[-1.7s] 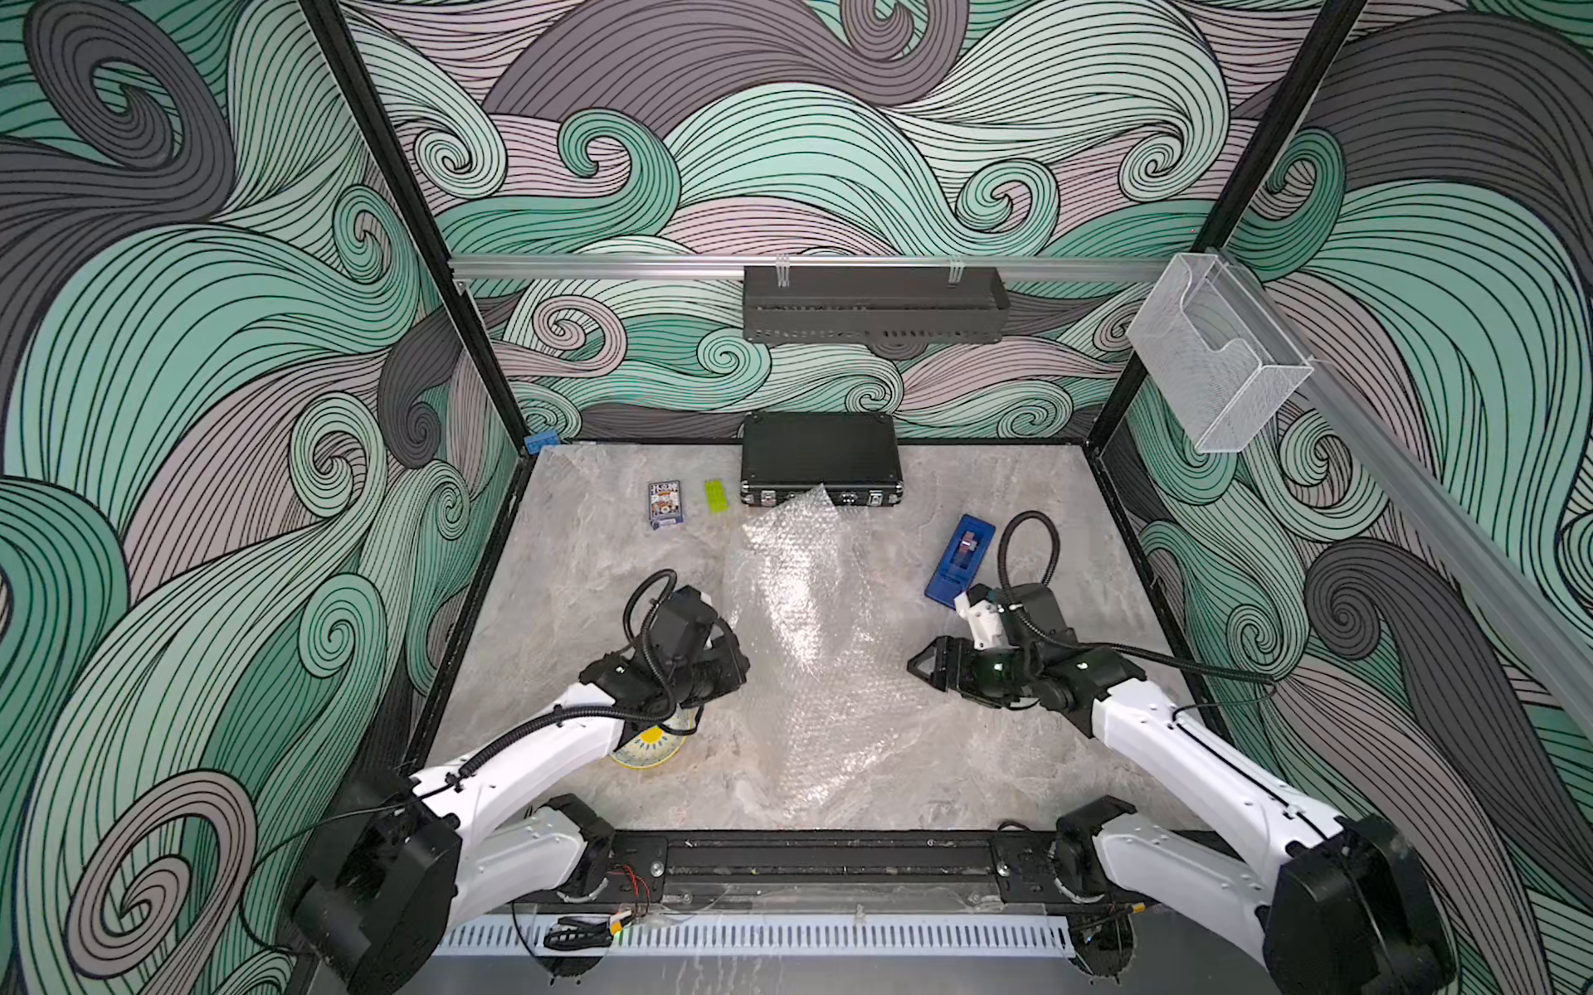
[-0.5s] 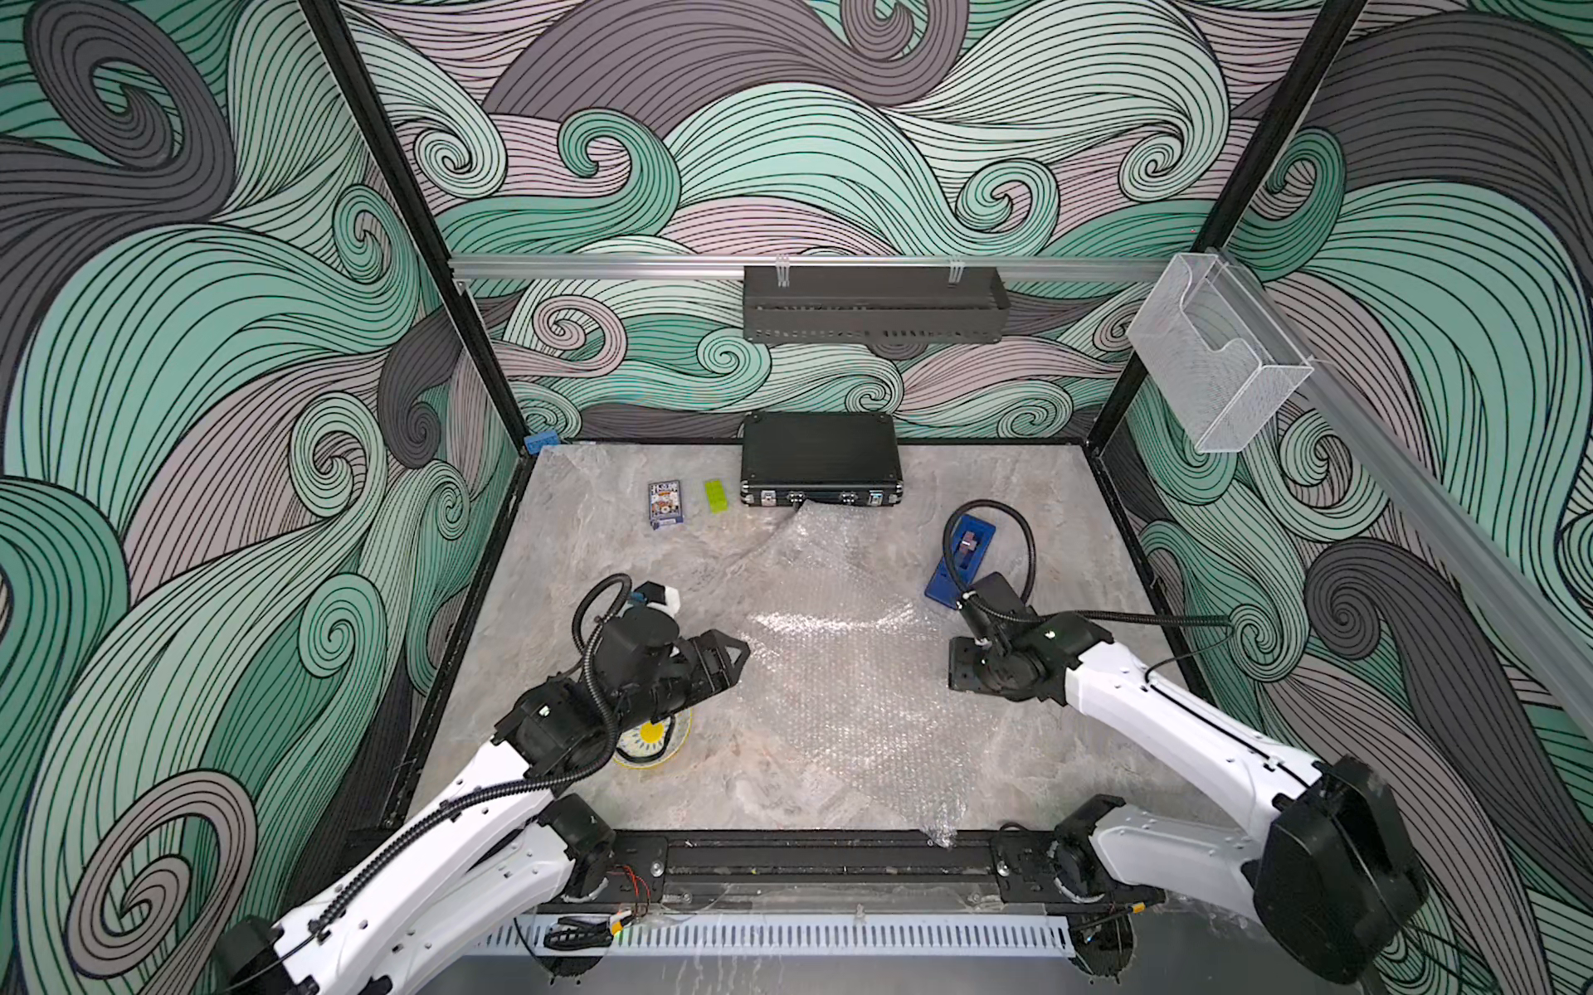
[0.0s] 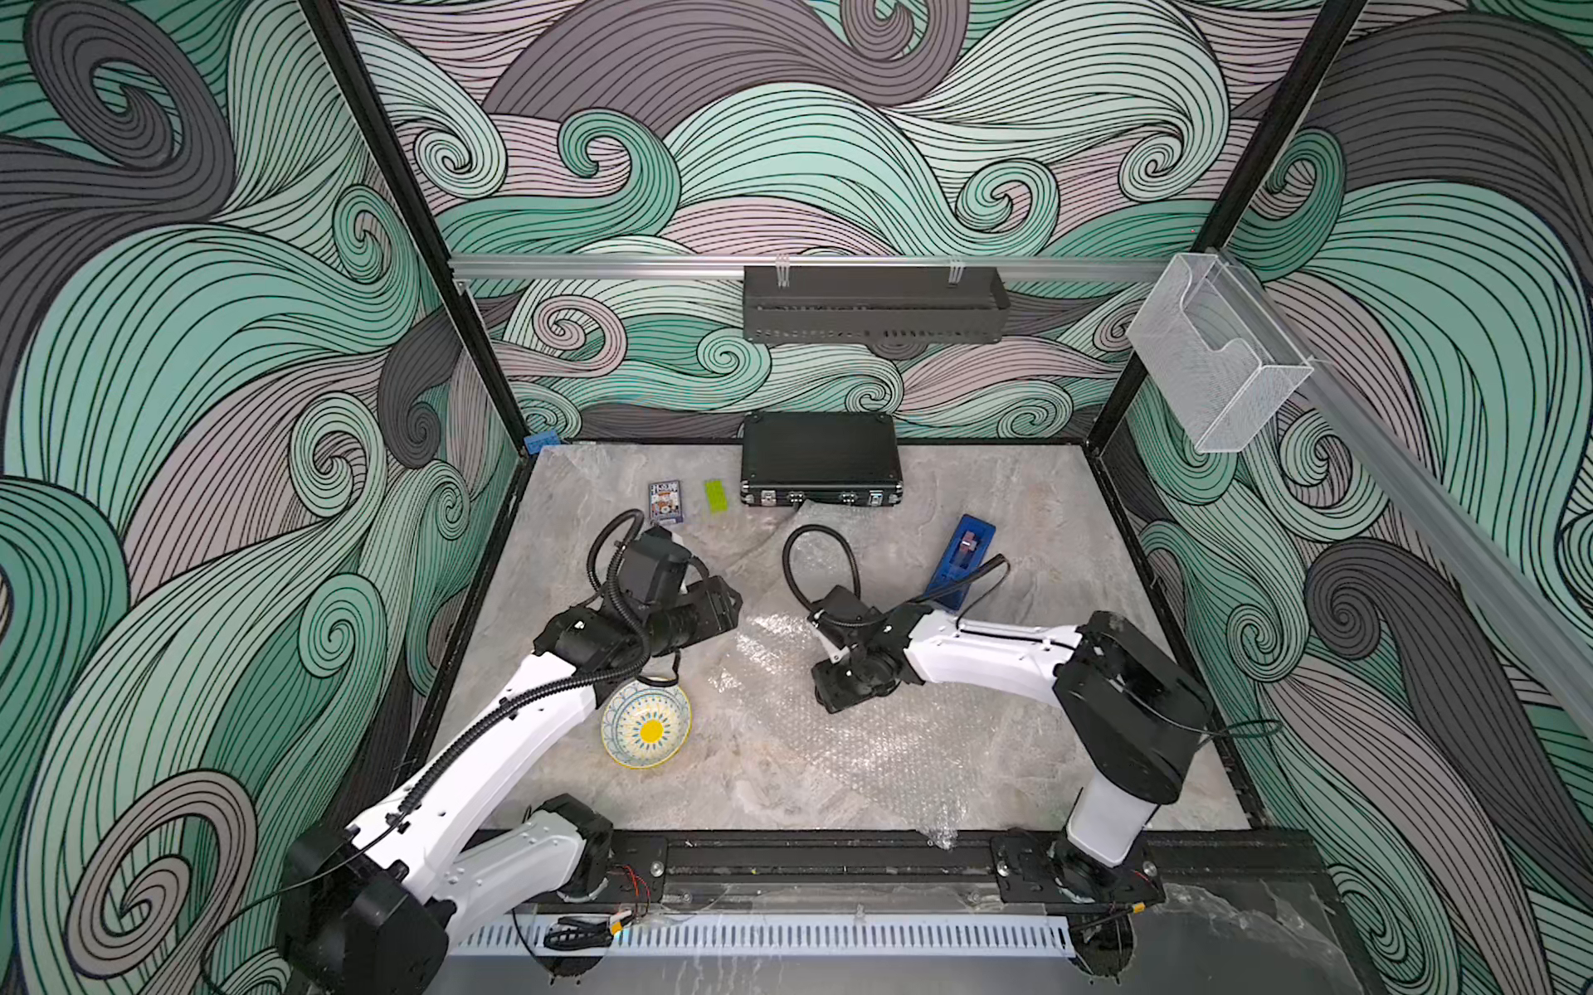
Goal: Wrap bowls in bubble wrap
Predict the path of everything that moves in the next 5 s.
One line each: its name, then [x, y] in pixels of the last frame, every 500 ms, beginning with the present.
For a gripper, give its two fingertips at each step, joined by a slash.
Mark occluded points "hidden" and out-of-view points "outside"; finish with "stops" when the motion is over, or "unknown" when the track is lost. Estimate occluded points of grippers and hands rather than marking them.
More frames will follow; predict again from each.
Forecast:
robot's left gripper: [697, 616]/[737, 599] [694, 614]/[731, 596] [701, 609]/[739, 589] [715, 564]/[749, 543] [724, 521]/[754, 502] [741, 520]/[766, 497] [761, 542]/[781, 524] [781, 543]/[783, 541] stops
robot's right gripper: [819, 698]/[843, 688] [836, 771]/[860, 745] [897, 716]/[927, 708] [870, 618]/[910, 611] [837, 527]/[851, 530] [790, 541]/[802, 543] [792, 544]/[804, 546] [794, 547]/[806, 548] [849, 527]/[878, 534] [952, 533]/[973, 553] [945, 543]/[964, 563]

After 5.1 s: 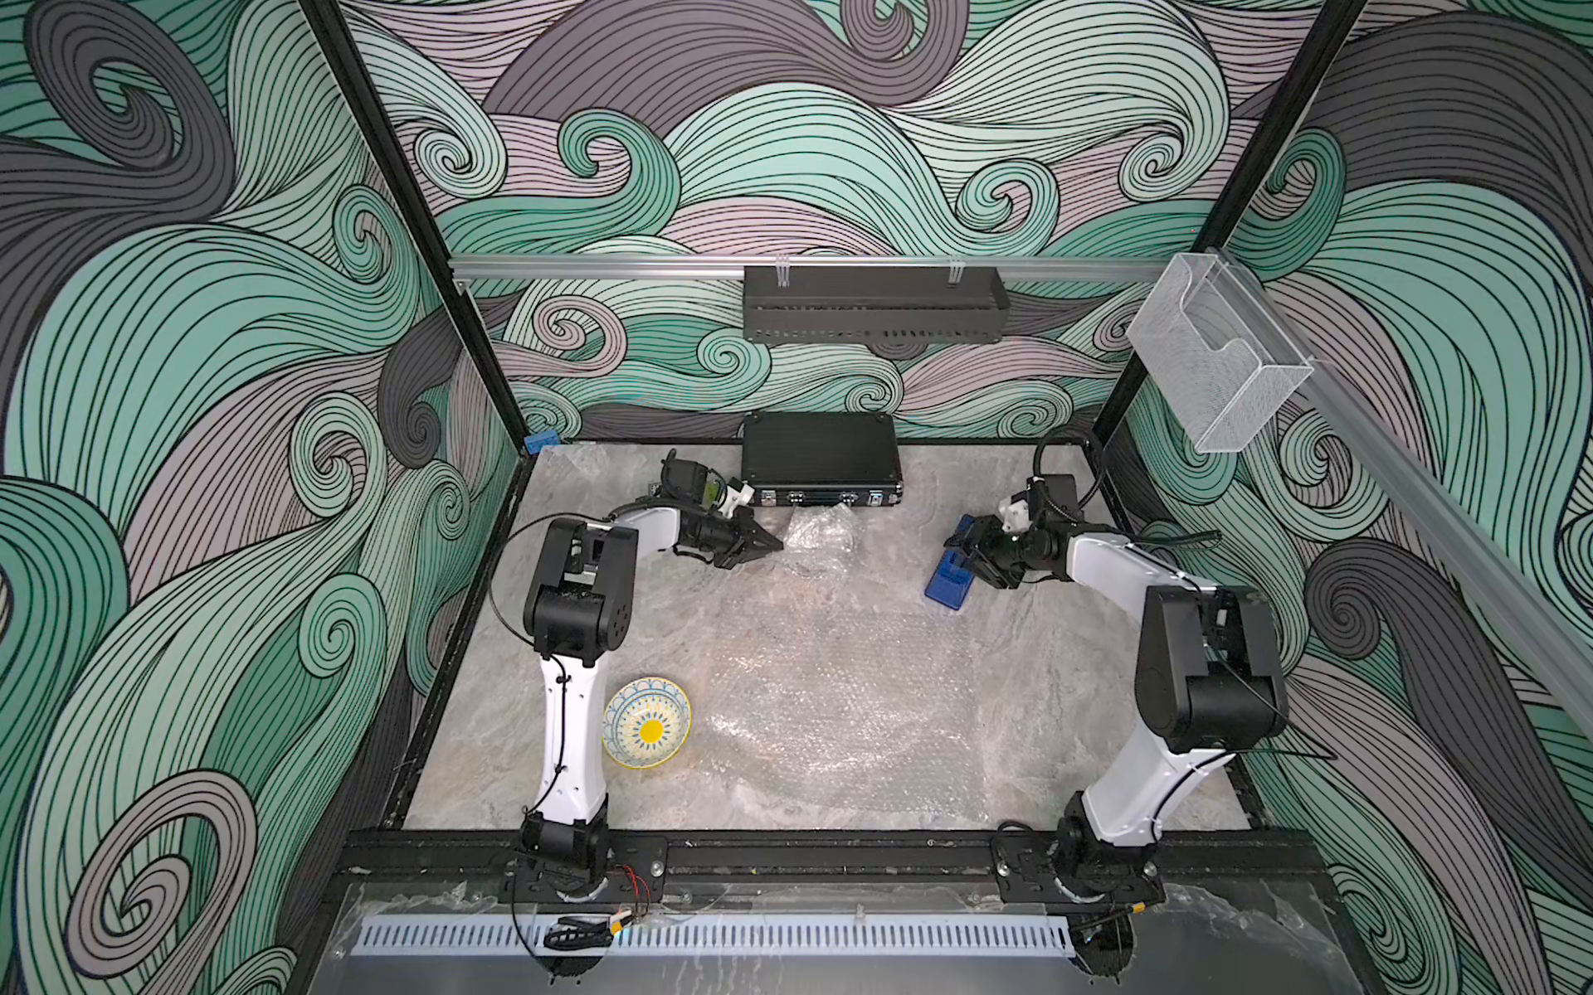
robot's right gripper: [947, 543]/[966, 564] [943, 547]/[956, 565] [945, 558]/[949, 564] [951, 551]/[951, 552] [932, 602]/[933, 603] [940, 614]/[940, 615] [950, 647]/[951, 648] [884, 542]/[885, 543] [788, 548]/[789, 548] [785, 570]/[785, 570] [787, 575]/[787, 576]

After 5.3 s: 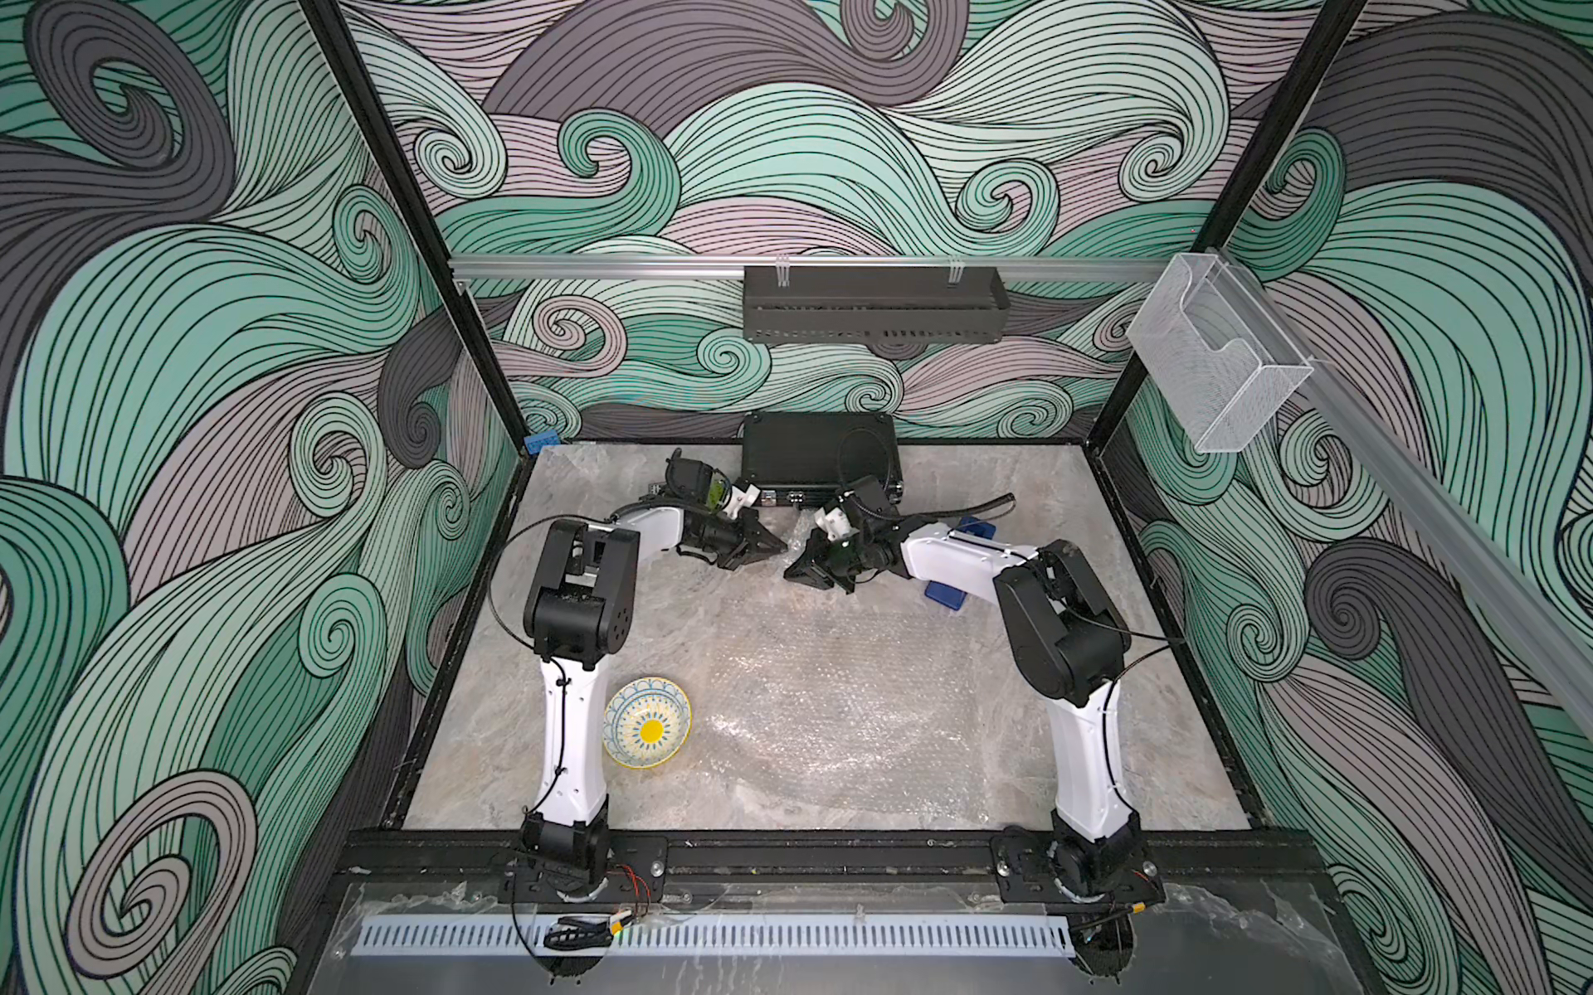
robot's left gripper: [786, 551]/[787, 550] [777, 554]/[786, 547] [750, 561]/[769, 543] [757, 552]/[779, 536] [779, 562]/[798, 552] [785, 558]/[796, 551] stops

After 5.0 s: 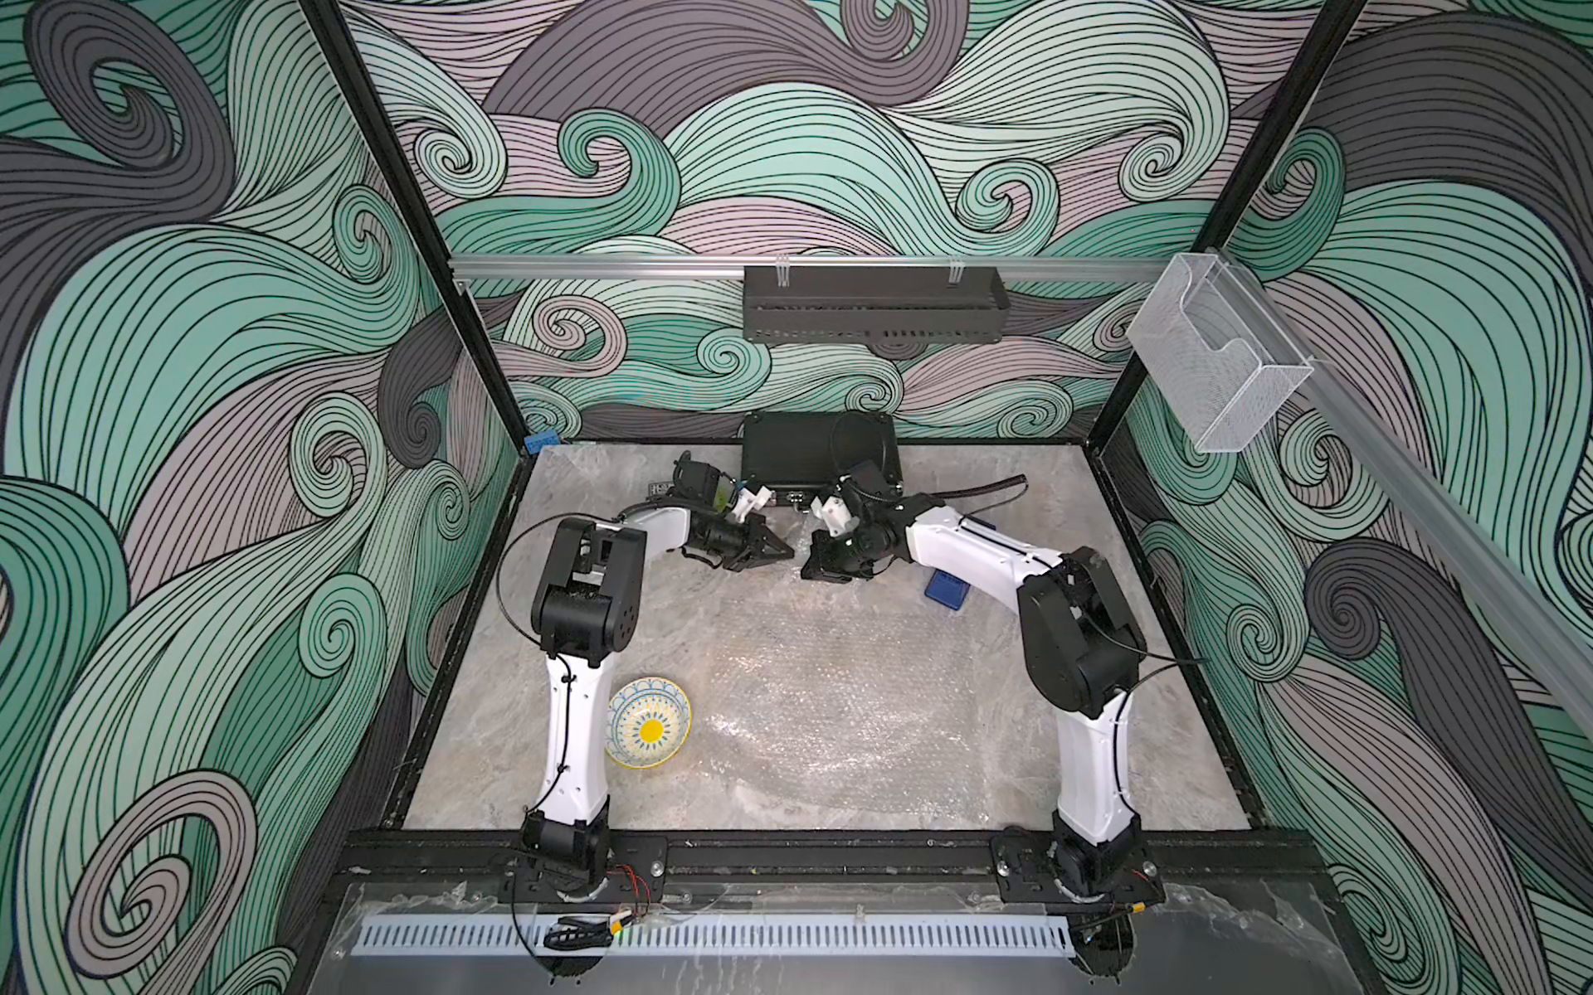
yellow and blue patterned bowl: [647, 721] [647, 721] [647, 721] [647, 721] [647, 721] [647, 721] [650, 718] [652, 714] [773, 680] [843, 690] [846, 692]
robot's left gripper: [791, 555]/[792, 555] [791, 555]/[792, 554] [791, 555]/[791, 554] [786, 551]/[792, 547] [759, 554]/[780, 539] [663, 563]/[692, 541] [579, 609]/[622, 585] [568, 632]/[614, 608] [595, 639]/[636, 615] [630, 643]/[666, 617] [675, 652]/[707, 626]
robot's right gripper: [804, 574]/[805, 574] [800, 590]/[801, 590] [805, 578]/[806, 578] [814, 584]/[815, 583] [828, 606]/[829, 606] [764, 632]/[785, 628] [672, 697]/[698, 684] [678, 690]/[680, 689] [840, 643]/[842, 643] [876, 682]/[878, 682] [862, 673]/[893, 671]

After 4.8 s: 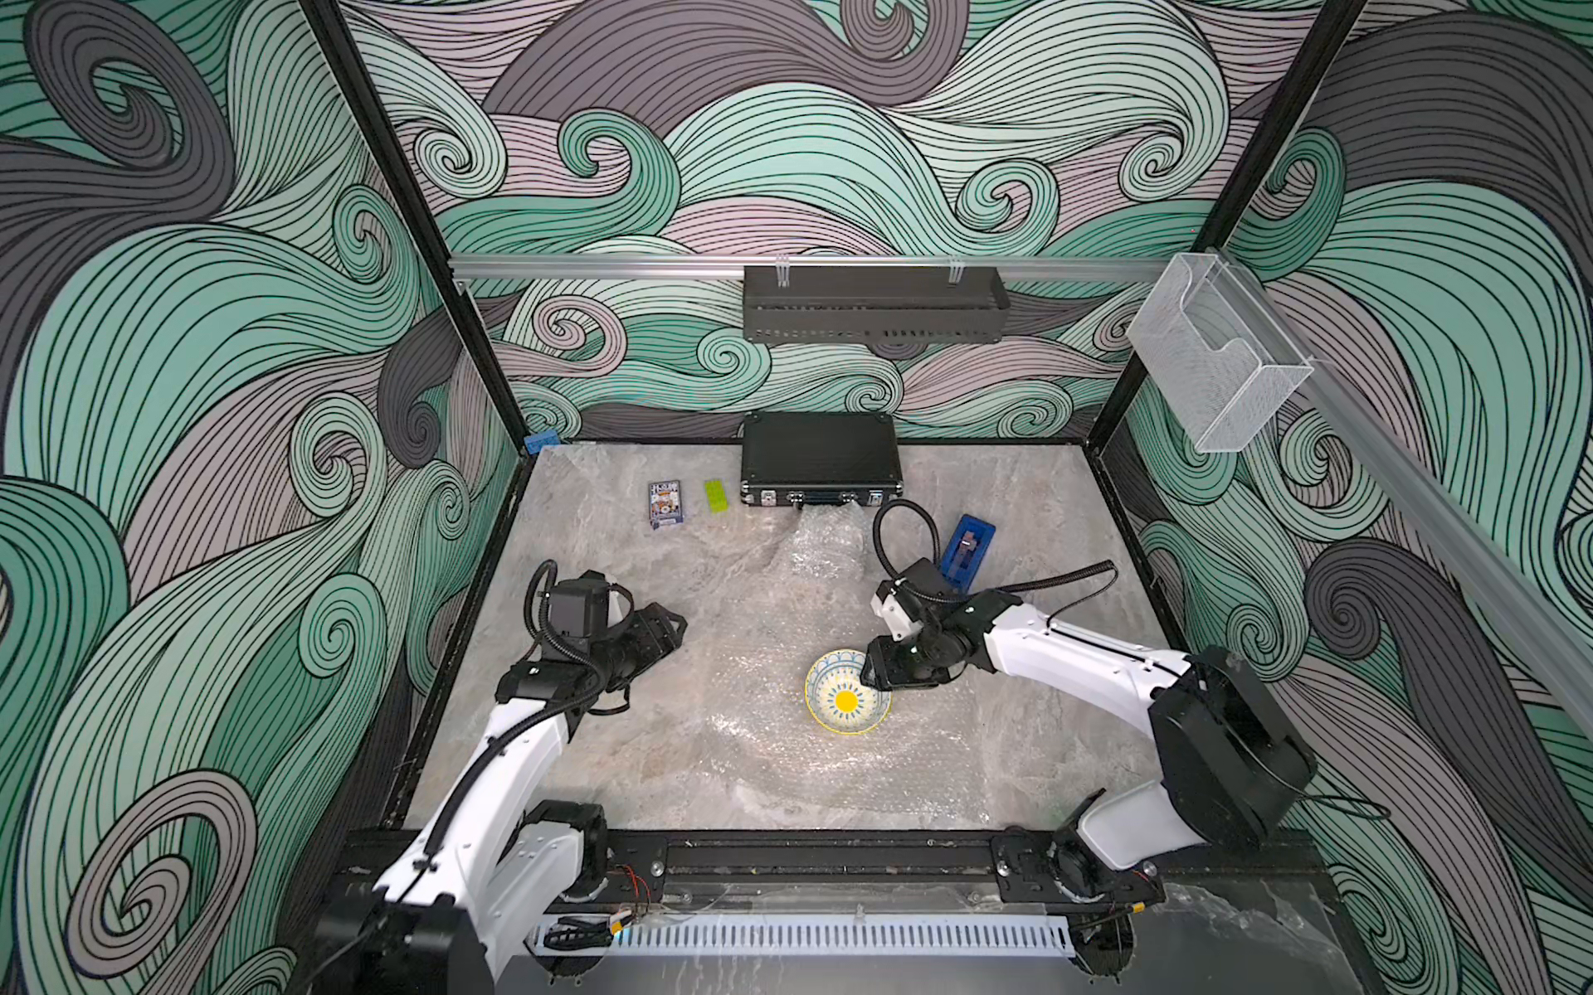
robot's left gripper: [650, 649]/[684, 622] [710, 641]/[738, 619] [741, 613]/[744, 611] [762, 595]/[763, 595] [816, 652]/[818, 653] [854, 702]/[855, 703] [848, 708]/[856, 712] [796, 658]/[843, 669] [793, 685]/[834, 695] stops
robot's right gripper: [863, 680]/[887, 679] [868, 665]/[898, 663] [872, 665]/[903, 663] [878, 662]/[908, 662] [897, 647]/[927, 651] [875, 648]/[890, 651] [845, 693]/[851, 693] [850, 699]/[855, 698] [849, 685]/[867, 684] [952, 647]/[990, 664] [945, 646]/[969, 660]

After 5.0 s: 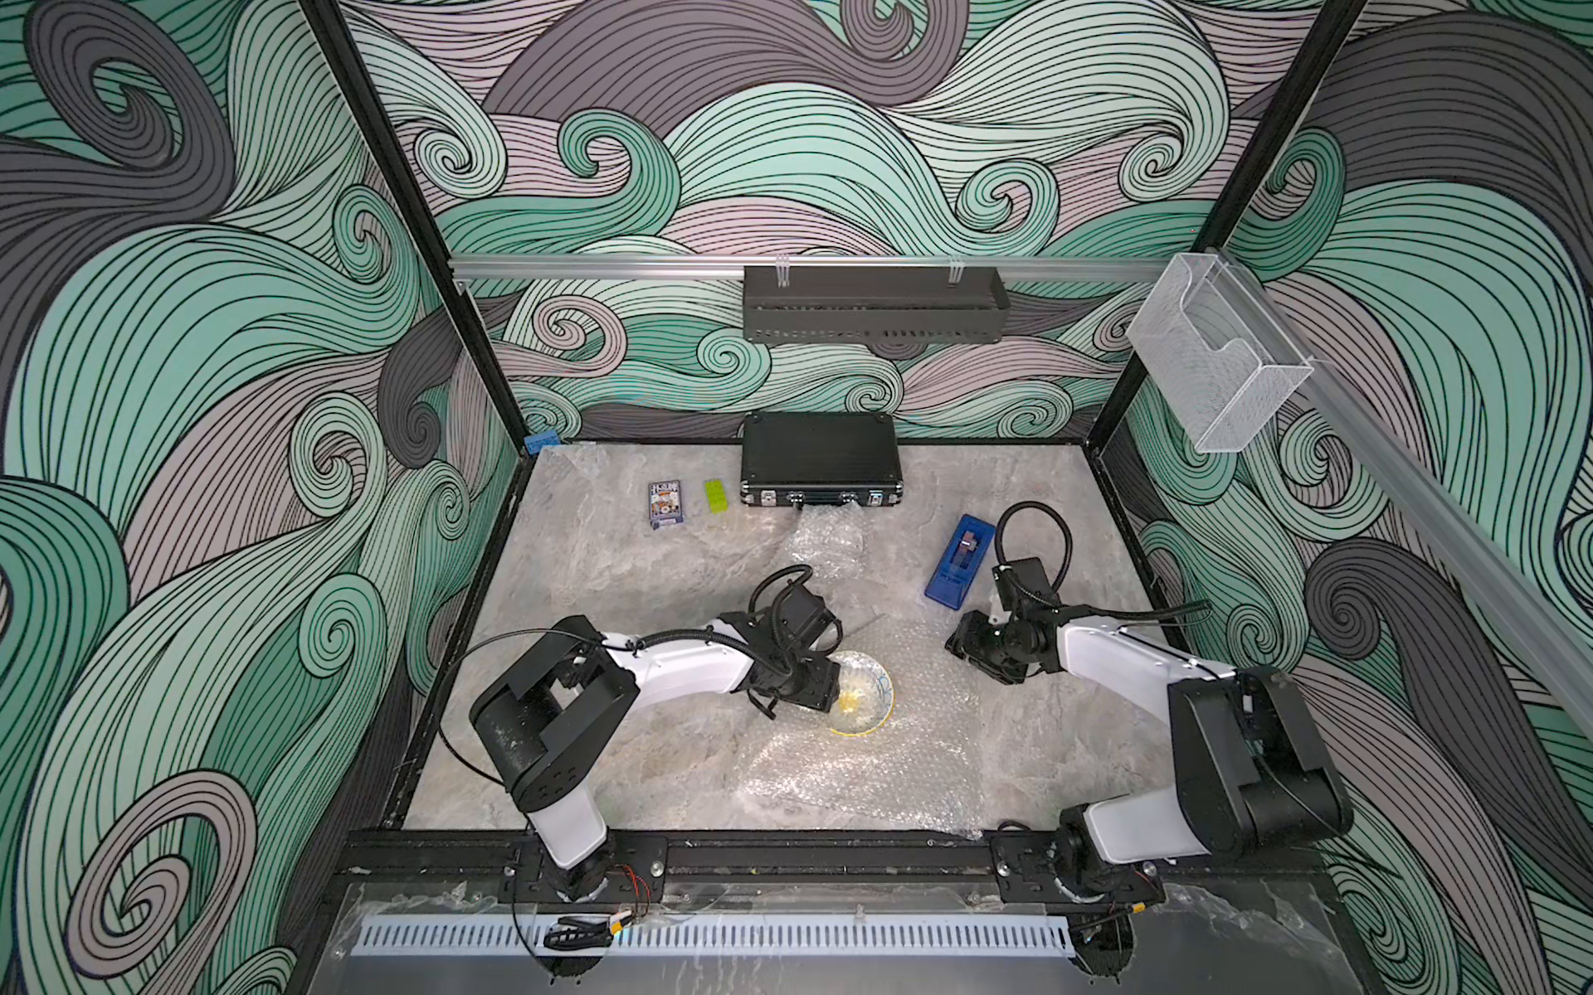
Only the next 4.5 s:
yellow and blue patterned bowl: [849, 694] [849, 694] [849, 696] [849, 700] [849, 701] [846, 697] [835, 678] [821, 657] stops
clear bubble wrap sheet: [861, 711] [857, 713] [850, 726] [849, 735] [849, 736] [850, 733] [851, 716] [844, 692] [839, 688] [828, 683]
robot's left gripper: [796, 685]/[836, 695] [798, 684]/[837, 693] [800, 683]/[838, 691] [794, 687]/[835, 695] [791, 680]/[840, 684] [802, 682]/[835, 683] [811, 679]/[825, 679] [793, 652]/[802, 652] stops
robot's right gripper: [946, 646]/[973, 662] [920, 637]/[921, 637] [858, 694]/[859, 694] [846, 714]/[847, 714] [845, 715]/[846, 715] [842, 713]/[848, 711] [858, 688]/[885, 678] [904, 704]/[943, 711] [905, 722]/[926, 727] [876, 677]/[877, 677]

